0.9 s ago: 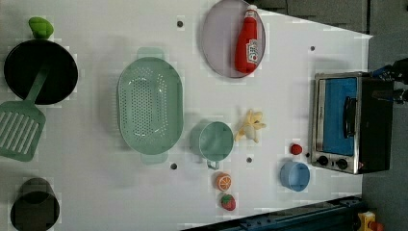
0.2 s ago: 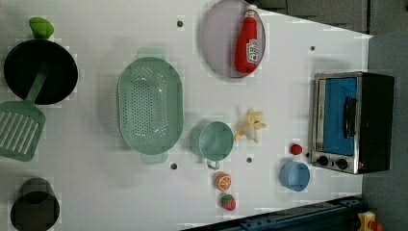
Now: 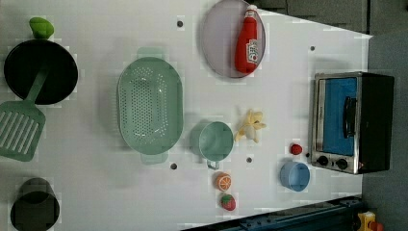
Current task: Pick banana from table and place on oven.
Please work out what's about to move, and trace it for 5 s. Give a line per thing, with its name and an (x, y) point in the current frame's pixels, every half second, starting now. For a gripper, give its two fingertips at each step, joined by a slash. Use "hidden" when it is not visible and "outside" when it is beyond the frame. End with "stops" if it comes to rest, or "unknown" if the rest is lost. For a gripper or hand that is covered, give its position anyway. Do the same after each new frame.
peeled toy banana: (251, 126) (251, 126) (251, 126) (251, 126) (249, 125) (249, 122) (258, 113) (310, 97) (374, 106) (404, 100) (406, 108)
black robot gripper: outside (317, 124)/(336, 146) (283, 119)/(302, 138) (258, 118)/(275, 136) (242, 125)/(257, 140) (239, 129)/(249, 139) (249, 121)/(256, 128) (297, 106)/(303, 115) (357, 117)/(366, 126) (390, 109)/(396, 119) (397, 117)/(402, 126)

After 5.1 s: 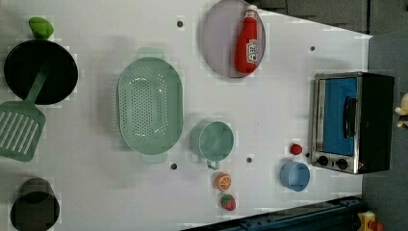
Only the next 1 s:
peeled toy banana: (406, 110) (404, 123) (393, 126)
black robot gripper: (398, 119)/(404, 128) (399, 129)/(405, 138) (396, 124)/(406, 143)

